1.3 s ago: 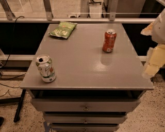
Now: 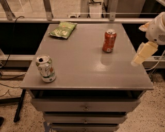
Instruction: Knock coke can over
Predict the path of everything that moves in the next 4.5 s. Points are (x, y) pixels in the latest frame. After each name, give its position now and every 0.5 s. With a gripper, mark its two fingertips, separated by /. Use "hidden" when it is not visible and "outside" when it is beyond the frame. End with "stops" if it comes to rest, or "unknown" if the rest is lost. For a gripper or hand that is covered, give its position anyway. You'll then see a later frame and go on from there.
red coke can: (109, 41) (109, 41) (109, 41) (109, 41) (109, 41) (97, 44) (87, 49) (82, 52) (80, 52) (82, 53)
robot gripper: (134, 64)/(139, 28) (127, 60)/(136, 28) (120, 56)/(130, 30) (113, 54)/(124, 33) (106, 54)/(117, 34) (94, 54)/(103, 33) (87, 51)/(96, 29) (87, 49)/(95, 26) (88, 48)/(97, 25) (105, 48)/(113, 24)

